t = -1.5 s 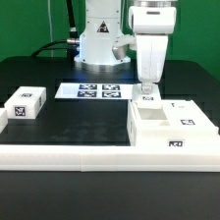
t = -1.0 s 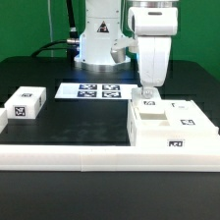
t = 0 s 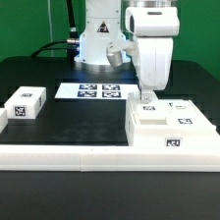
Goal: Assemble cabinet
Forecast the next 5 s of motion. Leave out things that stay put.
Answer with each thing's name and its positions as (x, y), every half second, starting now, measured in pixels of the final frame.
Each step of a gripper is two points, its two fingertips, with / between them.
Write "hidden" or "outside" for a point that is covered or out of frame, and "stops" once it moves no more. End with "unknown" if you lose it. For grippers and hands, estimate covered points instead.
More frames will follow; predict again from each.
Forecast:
white cabinet door: (147, 105) (149, 108) (150, 112) (151, 114) stops
gripper: (145, 101)/(145, 100) (148, 107)/(148, 106) (150, 110)/(149, 108) (151, 114)/(147, 105) (153, 117)/(146, 101) (149, 92)/(151, 83) (147, 90)/(154, 81) (140, 92)/(163, 85) (134, 94)/(172, 88) (139, 95)/(181, 90) (147, 95)/(190, 93)

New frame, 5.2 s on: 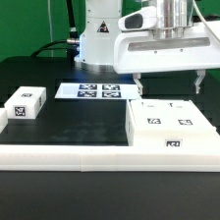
white cabinet body: (168, 124) (168, 124) (168, 124) (168, 124) (168, 124) (168, 124) (168, 124) (167, 123) (165, 122) (168, 116) (169, 111)
white cabinet door: (151, 114) (151, 114) (151, 114) (151, 114) (151, 114) (151, 114) (151, 114) (150, 113) (149, 112) (152, 106) (153, 102)
white cabinet door: (181, 115) (181, 115) (181, 115) (181, 115) (181, 115) (181, 115) (181, 115) (180, 114) (179, 113) (182, 107) (184, 103)
gripper: (147, 96)/(190, 93) (145, 104)/(187, 103) (142, 111)/(184, 109) (131, 118)/(171, 117) (133, 119)/(174, 117) (134, 120)/(175, 119) (138, 120)/(178, 119) (152, 120)/(162, 119) (152, 120)/(162, 119) (155, 100)/(165, 99) (157, 95)/(167, 94)

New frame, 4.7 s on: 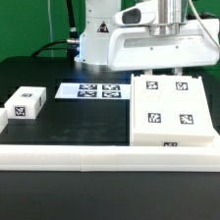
white cabinet body: (169, 112) (169, 110) (169, 108) (169, 106) (168, 106) (168, 107) (170, 108) (171, 110) stops
white cabinet door: (153, 103) (153, 101) (152, 99) (152, 99) (153, 101) (154, 103) (154, 108) (154, 113) (155, 117) stops
white cabinet door: (184, 104) (184, 102) (184, 101) (184, 100) (185, 101) (187, 103) (188, 108) (189, 113) (190, 118) stops
gripper: (157, 93)/(167, 93) (156, 93)/(166, 92) (160, 74)/(170, 73) (160, 74)/(167, 73) (159, 62)/(164, 62) (160, 63)/(164, 63) (164, 56)/(166, 56) (167, 56)/(167, 56) (168, 58)/(168, 58) (163, 66)/(163, 66) (163, 67)/(163, 67)

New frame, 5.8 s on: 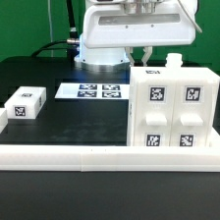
gripper: (138, 70)/(138, 70) (122, 74)/(122, 74) (97, 74)/(97, 74) (74, 73)/(74, 73) (47, 72)/(47, 72) (23, 74)/(23, 74) (23, 75)/(23, 75) (24, 77)/(24, 77) stops

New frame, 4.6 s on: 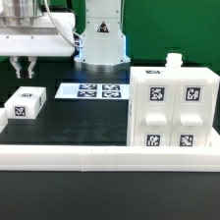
white cabinet top block: (26, 102) (26, 102) (26, 102) (26, 102) (26, 102) (26, 102) (26, 102) (26, 102) (26, 103) (28, 97) (42, 71)
gripper: (24, 77)/(24, 77) (24, 77)/(24, 77) (24, 77)/(24, 77) (19, 77)/(27, 77) (5, 77)/(41, 77) (3, 78)/(43, 79) (5, 91)/(43, 91) (6, 99)/(44, 100) (11, 99)/(38, 99) (12, 97)/(39, 98) (29, 64)/(58, 64)

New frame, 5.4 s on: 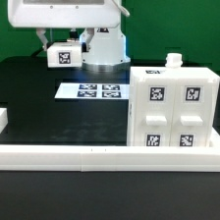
white cabinet top block: (66, 54) (66, 52) (87, 24) (99, 11) (112, 9) (146, 4) (168, 21) (171, 30) (178, 41) (179, 45) (183, 49)
gripper: (50, 52)/(79, 52) (53, 47)/(83, 47) (76, 19)/(107, 20) (85, 11)/(117, 12) outside/(131, 0) (134, 9)/(170, 7) (145, 18)/(182, 17) (148, 29)/(186, 28) (153, 39)/(190, 37) (154, 42)/(192, 41) (156, 50)/(194, 48)

